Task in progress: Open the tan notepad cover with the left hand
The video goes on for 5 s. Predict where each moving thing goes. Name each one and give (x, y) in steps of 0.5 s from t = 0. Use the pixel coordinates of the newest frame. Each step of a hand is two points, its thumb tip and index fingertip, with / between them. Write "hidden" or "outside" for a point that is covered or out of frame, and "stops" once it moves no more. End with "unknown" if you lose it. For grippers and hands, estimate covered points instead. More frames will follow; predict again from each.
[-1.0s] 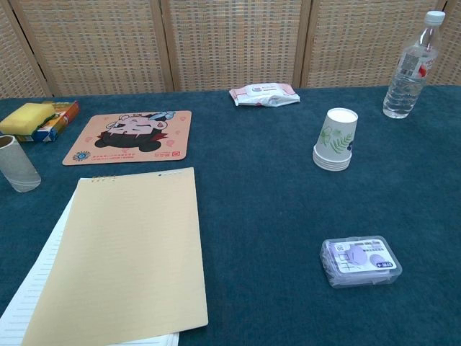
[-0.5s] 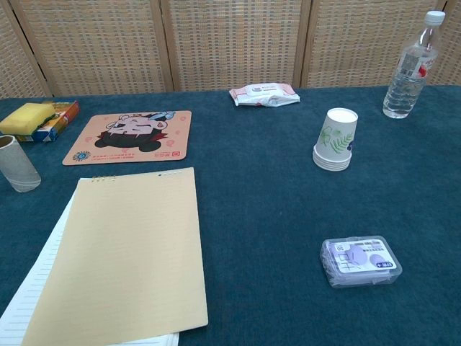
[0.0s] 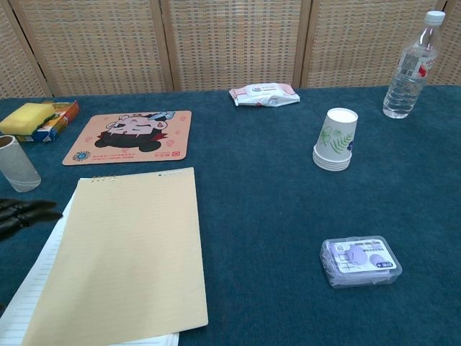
tan spiral notepad: (119, 258) (119, 258) (119, 258) (119, 258) (121, 256) (122, 253) (122, 250) (133, 239) (140, 234) (144, 230) (140, 231)
left robot hand: (1, 306)/(63, 216) (7, 341)/(73, 247) (5, 345)/(69, 264) (6, 345)/(70, 268) (9, 340)/(72, 265) (16, 324)/(75, 251) (29, 296)/(86, 217) (58, 266)/(117, 194) (94, 225)/(144, 165) (89, 245)/(153, 197) (98, 233)/(118, 223)

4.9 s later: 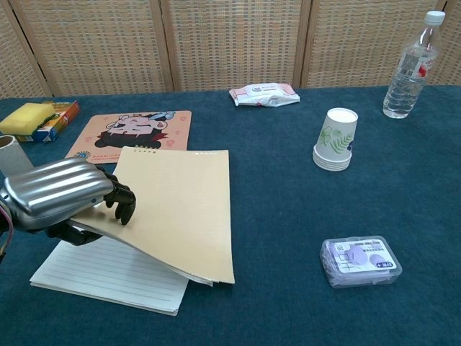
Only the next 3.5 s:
tan spiral notepad: (143, 228) (129, 242) (108, 268) (95, 270) (93, 225) (97, 205) (103, 223) (105, 234)
left robot hand: (104, 233)/(124, 223) (76, 232)/(97, 223) (23, 252)/(45, 245) (4, 222)/(19, 203) (31, 124)/(28, 111) (56, 81)/(44, 70) (68, 82)/(49, 51) (43, 72)/(27, 17)

